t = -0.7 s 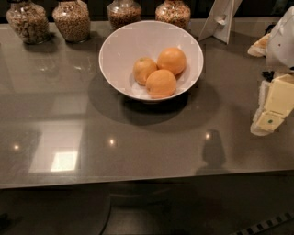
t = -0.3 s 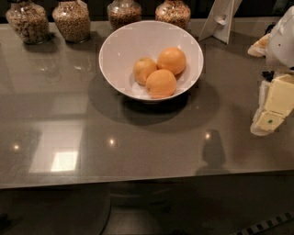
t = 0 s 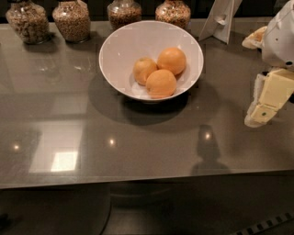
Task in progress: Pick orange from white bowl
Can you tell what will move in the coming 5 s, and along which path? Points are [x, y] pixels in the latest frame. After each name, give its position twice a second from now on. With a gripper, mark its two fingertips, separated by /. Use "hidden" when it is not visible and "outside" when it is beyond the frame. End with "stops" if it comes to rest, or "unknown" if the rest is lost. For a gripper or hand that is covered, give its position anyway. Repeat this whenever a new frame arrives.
robot gripper: [243, 45]/[249, 124] [218, 24]/[228, 101] [202, 9]/[214, 84] [192, 1]/[207, 73] [188, 0]/[203, 68] [182, 7]/[196, 64] [173, 28]/[188, 62] [173, 36]/[187, 70] [170, 41]/[183, 74] [166, 45]/[179, 75] [163, 50]/[175, 76]

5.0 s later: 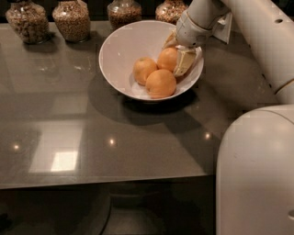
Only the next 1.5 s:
orange: [171, 61] [169, 58] [167, 54] [166, 52]
robot gripper: [163, 50]/[175, 76] [161, 46]/[174, 72] [159, 42]/[172, 69] [157, 39]/[170, 67]

